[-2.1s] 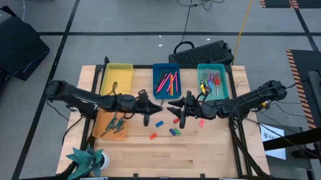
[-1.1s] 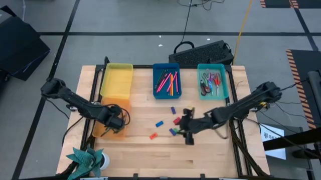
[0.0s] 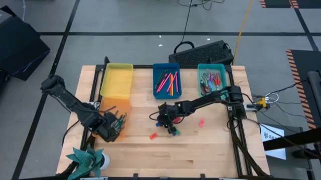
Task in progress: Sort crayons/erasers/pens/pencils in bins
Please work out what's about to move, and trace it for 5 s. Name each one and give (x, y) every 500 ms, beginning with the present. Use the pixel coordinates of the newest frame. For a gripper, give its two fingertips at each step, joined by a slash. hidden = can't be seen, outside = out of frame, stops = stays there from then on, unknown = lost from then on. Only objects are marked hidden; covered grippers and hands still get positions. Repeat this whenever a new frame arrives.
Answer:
blue eraser: (160, 123) (160, 123) (158, 115) (155, 111) (155, 108) hidden hidden hidden (120, 84) stops
robot's left gripper: (106, 129)/(111, 133) (111, 125)/(116, 128) (132, 125)/(137, 126) (148, 111)/(153, 111) (152, 109)/(155, 109) (152, 103)/(153, 103) (120, 84)/(120, 84) (119, 81)/(121, 82) (115, 80)/(123, 81) (113, 76)/(121, 77) (124, 88)/(129, 91)
robot's right gripper: (166, 127)/(164, 123) (168, 124)/(167, 122) (160, 116)/(160, 114) (155, 112)/(155, 109) (154, 109)/(154, 107) (154, 110)/(154, 105) (170, 111)/(173, 104) (171, 117)/(176, 113) (171, 110)/(176, 108) (175, 111)/(177, 109) (168, 112)/(169, 110)

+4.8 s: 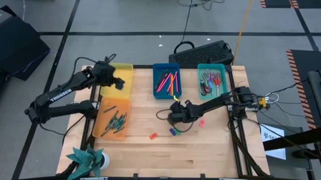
purple eraser: hidden (160, 109) (157, 102) (157, 102) (150, 93) hidden hidden hidden hidden hidden (126, 80)
robot's left gripper: (118, 79)/(124, 82) (134, 98)/(138, 99) (155, 105)/(158, 104) (159, 103)/(160, 102) (152, 94)/(153, 94) (121, 83)/(121, 83) (122, 74)/(123, 74) (126, 75)/(127, 75) (121, 76)/(127, 78) (115, 75)/(121, 77) (119, 86)/(124, 90)
robot's right gripper: (174, 111)/(175, 110) (162, 110)/(162, 108) (159, 103)/(160, 101) (159, 103)/(160, 101) (161, 115)/(163, 107) (167, 124)/(169, 115) (173, 130)/(175, 121) (176, 135)/(178, 126) (178, 134)/(179, 125) (175, 133)/(176, 125) (178, 123)/(175, 117)

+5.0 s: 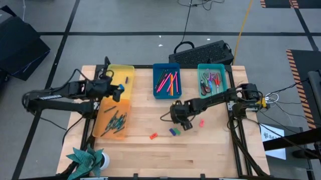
red eraser: hidden hidden (174, 118) (173, 116) (172, 113) (172, 111) (171, 109) (147, 96) hidden hidden hidden
robot's left gripper: (119, 86)/(124, 90) (128, 92)/(132, 97) (140, 101)/(144, 104) (153, 110)/(159, 112) (163, 111)/(168, 111) (167, 111)/(170, 111) (169, 108)/(170, 108) (153, 98)/(154, 98) (121, 82)/(121, 83) (123, 70)/(123, 70) (121, 76)/(122, 77)
robot's right gripper: (178, 123)/(175, 117) (178, 124)/(176, 121) (178, 123)/(177, 121) (174, 117)/(173, 115) (171, 113)/(171, 110) (169, 112)/(169, 110) (169, 110)/(169, 108) (172, 120)/(173, 113) (176, 125)/(178, 119) (192, 129)/(197, 125) (194, 134)/(199, 130)

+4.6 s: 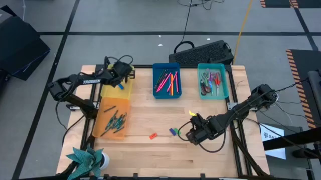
robot's left gripper: (123, 71)/(124, 71) (121, 78)/(122, 78) (118, 80)/(124, 82) (116, 73)/(122, 74) (119, 74)/(125, 75) (136, 86)/(138, 89) (144, 105)/(146, 104) (153, 113)/(155, 111) (162, 112)/(165, 112) (162, 114)/(164, 114) (162, 115)/(164, 115)
robot's right gripper: (192, 131)/(197, 127) (195, 134)/(200, 131) (201, 125)/(208, 125) (199, 121)/(206, 123) (202, 121)/(205, 121) (194, 118)/(196, 117) (166, 117)/(167, 115) (158, 113)/(159, 111) (158, 113)/(159, 111) (160, 116)/(160, 114) (165, 117)/(165, 115)

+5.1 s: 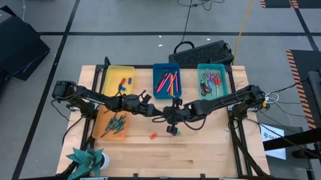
green eraser: (177, 132) hidden hidden hidden hidden (177, 130) (177, 131) hidden hidden hidden (164, 113)
robot's left gripper: (162, 115)/(164, 114) (163, 113)/(164, 113) (157, 103)/(157, 103) (122, 82)/(122, 82) (122, 78)/(122, 78) (123, 80)/(128, 81) (114, 71)/(121, 73) (115, 74)/(122, 76) (119, 77)/(125, 80) (132, 95)/(136, 96) (149, 103)/(151, 104)
robot's right gripper: (165, 116)/(165, 114) (163, 113)/(164, 111) (165, 120)/(167, 114) (171, 130)/(175, 124) (179, 135)/(182, 130) (178, 134)/(182, 128) (175, 132)/(178, 126) (175, 134)/(178, 128) (181, 132)/(182, 129) (182, 130)/(183, 128) (167, 117)/(167, 115)

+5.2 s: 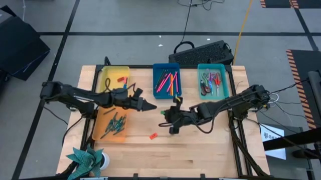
green eraser: (164, 113) (164, 109) hidden hidden (158, 102) hidden hidden hidden hidden hidden hidden
robot's left gripper: (155, 108)/(156, 107) (163, 111)/(165, 110) (167, 110)/(167, 110) (167, 111)/(167, 111) (154, 96)/(154, 96) (117, 80)/(118, 81) (111, 82)/(113, 82) (114, 82)/(120, 84) (110, 73)/(118, 75) (118, 82)/(123, 84) (121, 87)/(127, 90)
robot's right gripper: (164, 114)/(164, 112) (163, 111)/(163, 109) (163, 112)/(163, 110) (164, 119)/(165, 114) (176, 127)/(177, 120) (180, 135)/(180, 127) (181, 139)/(181, 131) (180, 139)/(178, 132) (172, 136)/(169, 130) (176, 136)/(171, 132) (178, 131)/(175, 128)

